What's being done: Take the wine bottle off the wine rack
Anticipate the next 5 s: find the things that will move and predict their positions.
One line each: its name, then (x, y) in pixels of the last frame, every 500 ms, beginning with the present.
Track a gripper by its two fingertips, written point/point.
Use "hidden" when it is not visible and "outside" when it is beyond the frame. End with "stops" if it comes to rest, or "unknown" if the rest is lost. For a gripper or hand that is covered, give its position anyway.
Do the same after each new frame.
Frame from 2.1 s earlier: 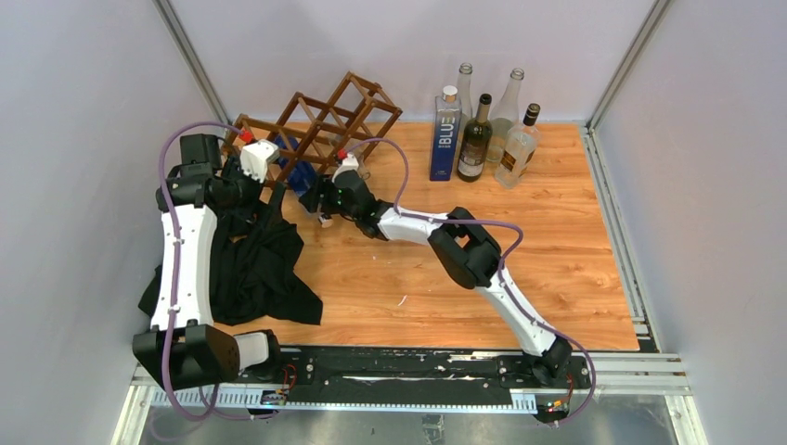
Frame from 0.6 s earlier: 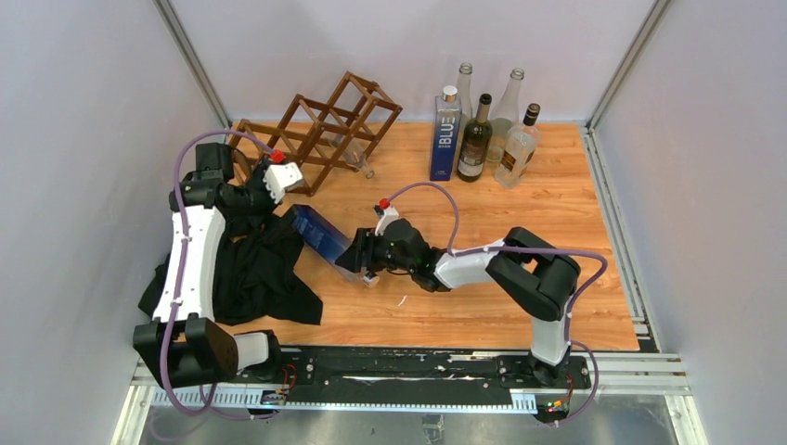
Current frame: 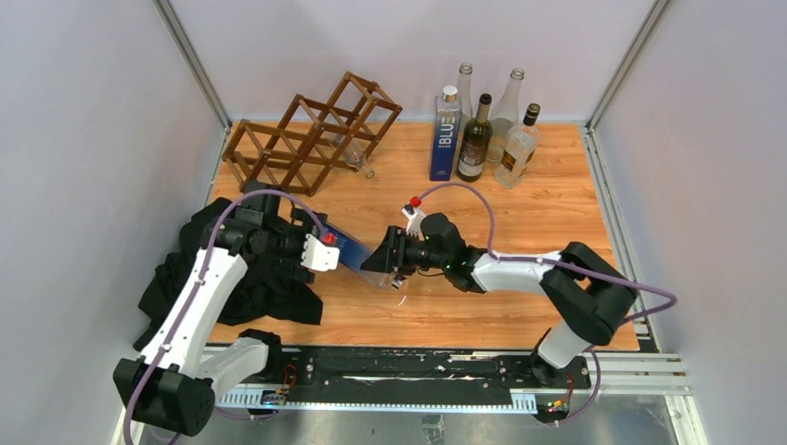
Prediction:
blue square bottle: (354, 256) (366, 265) (368, 270) (368, 271) (371, 264) (382, 242) (382, 236) (389, 244) (405, 244) (424, 195) (426, 169)
robot's left gripper: (319, 225)/(311, 264) (348, 241)/(332, 277) (347, 243)/(336, 276) (345, 248)/(335, 280) (344, 245)/(340, 271) (355, 234)/(358, 262) (368, 246)/(373, 271) (377, 261)/(376, 285) (358, 229)/(367, 264) (320, 214)/(341, 245) (314, 218)/(334, 251)
robot's right gripper: (361, 266)/(374, 268) (374, 277)/(389, 276) (371, 283)/(386, 281) (369, 286)/(384, 283) (367, 279)/(385, 273) (409, 225)/(426, 214) (408, 229)/(422, 211) (381, 241)/(389, 219) (392, 239)/(406, 222) (413, 179)/(435, 169) (412, 154)/(435, 146)

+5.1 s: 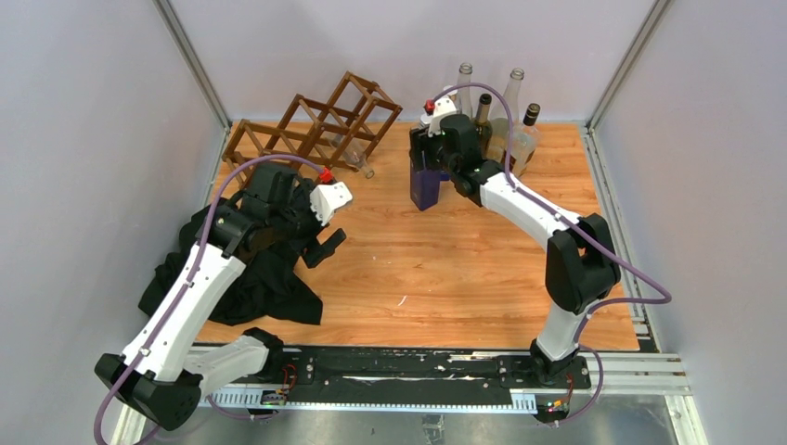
small clear glass bottle: (348, 149) (348, 149) (348, 149) (348, 149) (348, 149) (348, 149) (348, 149) (349, 157) (351, 173) (359, 189) (363, 215)
robot's left gripper: (314, 217)/(334, 251) (315, 216)/(335, 249) (295, 194)/(321, 222) (275, 193)/(304, 216) (278, 196)/(307, 219) (281, 196)/(309, 219) (281, 196)/(308, 219) (281, 199)/(307, 225) (290, 211)/(310, 235) (293, 203)/(312, 227) (299, 200)/(316, 228)
robot's right gripper: (413, 152)/(436, 145) (415, 138)/(447, 131) (412, 134)/(447, 126) (349, 181)/(371, 171) (355, 177)/(375, 168) (355, 178)/(374, 170) (354, 167)/(363, 163) (357, 179)/(365, 174) (361, 201)/(370, 197) (371, 224)/(381, 221) (381, 244)/(391, 242)

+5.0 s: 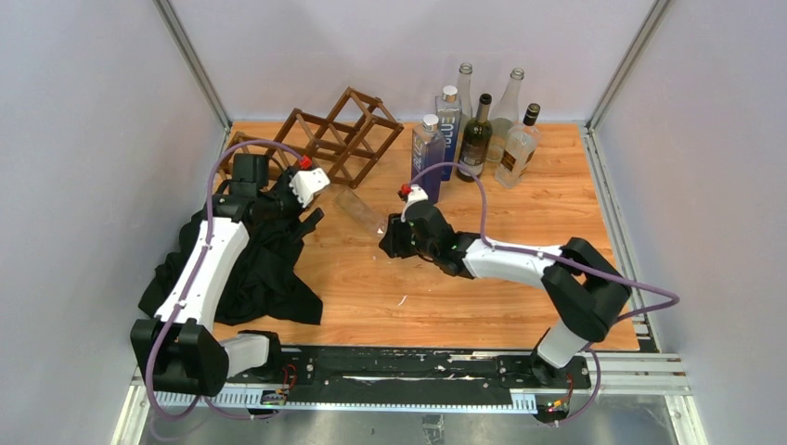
small clear glass bottle: (363, 214) (363, 236) (359, 262) (361, 271) (375, 254) (375, 257) (383, 256) (441, 218) (469, 195) (472, 182) (476, 181)
robot's left gripper: (299, 200)/(315, 228) (325, 220)/(332, 257) (349, 242)/(349, 280) (355, 271)/(353, 296) (366, 246)/(369, 269) (379, 252)/(377, 274) (377, 251)/(375, 281) (331, 205)/(350, 232) (296, 190)/(324, 211) (292, 185)/(322, 205) (287, 183)/(318, 202)
robot's right gripper: (381, 243)/(391, 241) (386, 254)/(395, 251) (387, 278)/(394, 271) (379, 285)/(387, 278) (378, 280)/(399, 259) (374, 260)/(392, 234) (368, 249)/(377, 231) (439, 195)/(461, 187) (470, 169)/(494, 168) (466, 159)/(488, 159) (469, 154)/(503, 155)

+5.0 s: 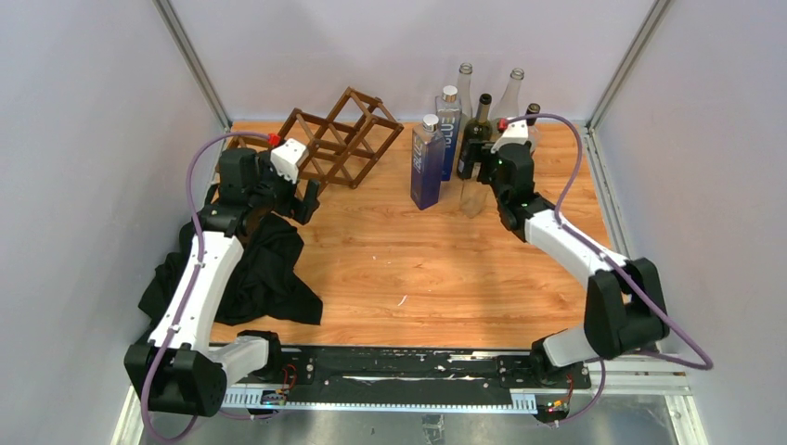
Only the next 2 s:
robot's left gripper: (287, 184)/(319, 202) (284, 187)/(316, 204) (294, 223)/(324, 234) (283, 217)/(316, 226) (282, 214)/(316, 222)
robot's right gripper: (467, 156)/(501, 157) (502, 155)/(541, 160) (545, 210)/(582, 225) (546, 232)/(581, 246) (532, 226)/(568, 235)

